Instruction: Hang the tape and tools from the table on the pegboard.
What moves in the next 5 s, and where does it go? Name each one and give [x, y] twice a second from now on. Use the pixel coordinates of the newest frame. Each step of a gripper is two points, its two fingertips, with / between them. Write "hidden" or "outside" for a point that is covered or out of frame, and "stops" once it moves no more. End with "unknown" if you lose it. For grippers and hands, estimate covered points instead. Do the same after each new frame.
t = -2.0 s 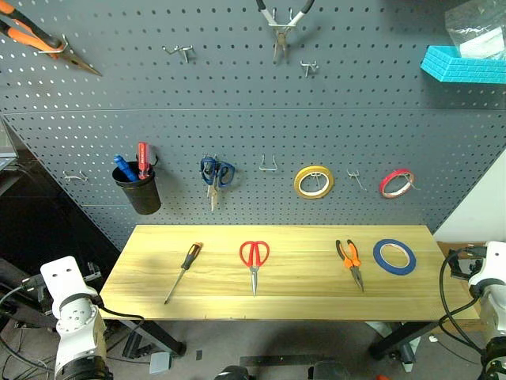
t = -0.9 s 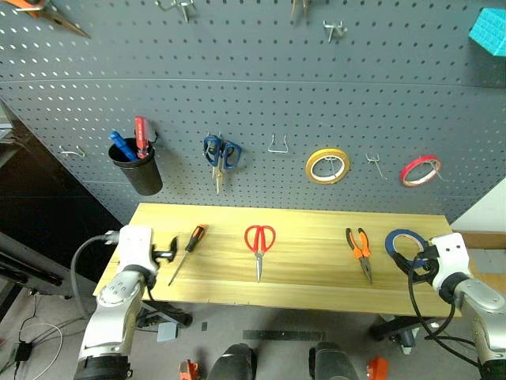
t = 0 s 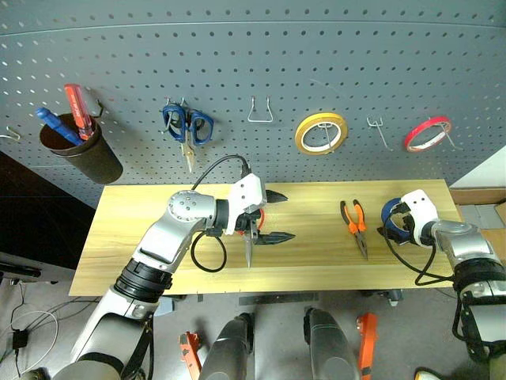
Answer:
blue tape roll: [401, 218] [399, 218] [414, 211] [399, 164] [389, 146] [375, 140] [362, 134] [361, 131] [352, 133] [353, 134] [349, 133]
orange and black pliers: [355, 226] [354, 226] [357, 225] [352, 223] [352, 224] [351, 224] [349, 224] [345, 222] [343, 222] [344, 222] [297, 194]
red-handled scissors: [249, 231] [248, 230] [251, 229] [246, 227] [246, 227] [245, 227] [242, 226] [240, 226] stops
left gripper: [289, 199]/[296, 235] [290, 204]/[295, 241] [288, 196]/[296, 234] [296, 173]/[309, 211] [289, 166]/[306, 203] [282, 165]/[299, 200] [269, 173]/[284, 207] [263, 177]/[277, 210] [260, 176]/[275, 208] [257, 175]/[274, 205] [224, 179]/[246, 205]
right gripper: [380, 230]/[410, 221] [395, 229]/[404, 225] [399, 225]/[408, 221] [366, 190]/[378, 180] [361, 170]/[374, 161] [351, 176]/[369, 167] [340, 201]/[369, 194] [334, 222]/[358, 218] [339, 223]/[352, 222] [340, 223]/[350, 222] [288, 199]/[304, 198]

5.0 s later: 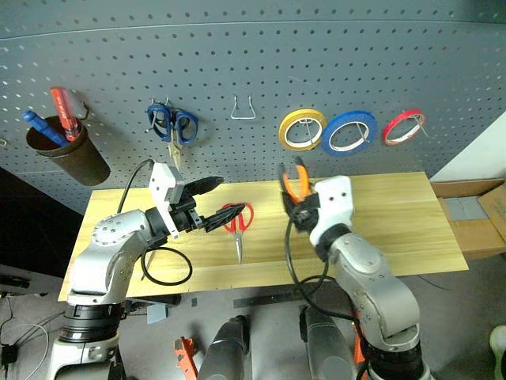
orange and black pliers: [297, 194] [258, 89] [235, 72] [231, 76] [238, 93] [242, 96] [245, 99] [246, 99] [243, 100] stops
left gripper: [224, 179]/[246, 205] [189, 162]/[214, 185] [180, 151]/[210, 172] [179, 145]/[210, 166] [180, 142]/[213, 165] [190, 169]/[220, 188] [200, 197]/[228, 212] [206, 219]/[231, 227] [219, 232]/[240, 235] [228, 239]/[241, 238] [221, 239]/[228, 239]
right gripper: [288, 199]/[304, 198] [244, 97]/[265, 95] [221, 81]/[242, 80] [217, 84]/[238, 83] [225, 100]/[245, 98] [232, 110]/[266, 93] [238, 120]/[288, 89] [247, 177]/[284, 156] [252, 216]/[281, 192] [254, 238]/[278, 213] [256, 234]/[279, 208]

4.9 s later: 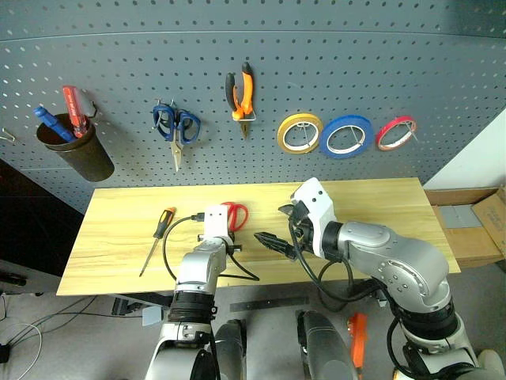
blue tape roll: [346, 136] [347, 136] [348, 136] [353, 137] [355, 139] [356, 143] [355, 143] [353, 142] [348, 141] [343, 141] [346, 127]
orange and black pliers: [240, 101] [240, 100] [240, 99] [246, 99] [250, 101] [254, 106] [253, 106] [249, 106] [246, 106] [243, 106] [235, 89]
red-handled scissors: [230, 226] [224, 222] [205, 208] [179, 195] [169, 161] [169, 146] [182, 150] [182, 150] [178, 147] [175, 143] [162, 132]
left gripper: [222, 239]/[229, 239] [216, 236]/[222, 237] [197, 221]/[203, 223] [168, 214]/[178, 214] [155, 185]/[165, 188] [156, 168]/[164, 171] [168, 168]/[175, 172] [169, 169]/[175, 172] [158, 199]/[173, 201] [145, 237]/[171, 238] [143, 227]/[167, 229]
right gripper: [254, 234]/[277, 209] [262, 233]/[285, 206] [268, 231]/[289, 202] [266, 217]/[287, 180] [271, 215]/[288, 175] [272, 210]/[289, 171] [271, 211]/[289, 172] [259, 194]/[282, 152] [254, 201]/[279, 167] [251, 215]/[277, 192] [232, 223]/[255, 202]

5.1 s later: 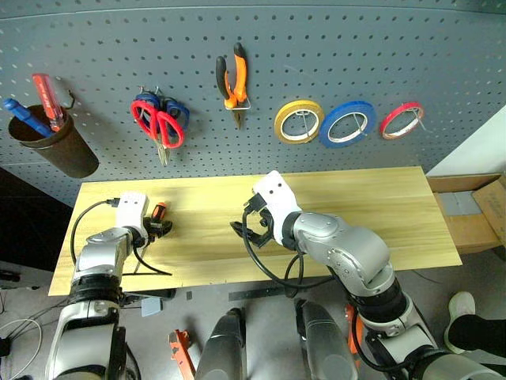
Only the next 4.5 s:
blue tape roll: [347, 124] [337, 121] [345, 124] [351, 136] [349, 142] [344, 144] [340, 146] [340, 146] [340, 149] [338, 153]
orange and black pliers: [233, 85] [219, 85] [230, 86] [245, 96] [249, 104] [246, 108] [243, 112] [242, 112] [244, 115] [246, 121]
red-handled scissors: [158, 130] [144, 134] [155, 131] [173, 134] [178, 138] [177, 142] [176, 146] [176, 146] [179, 149] [183, 153]
black and orange screwdriver: [152, 234] [152, 242] [131, 209] [89, 118] [54, 67] [36, 71] [19, 76] [48, 106] [68, 143] [79, 148]
left gripper: [145, 225]/[169, 226] [150, 224]/[162, 225] [123, 180]/[139, 181] [69, 89]/[96, 88] [26, 35]/[56, 33] [13, 36]/[36, 34] [0, 38]/[16, 35] [6, 69]/[42, 58] [18, 74]/[74, 66] [44, 43]/[111, 57]
right gripper: [230, 223]/[252, 203] [231, 218]/[251, 199] [224, 207]/[246, 170] [224, 203]/[242, 159] [226, 200]/[242, 155] [225, 201]/[241, 156] [225, 201]/[241, 156] [221, 196]/[240, 152] [229, 179]/[253, 138] [245, 165]/[272, 127]

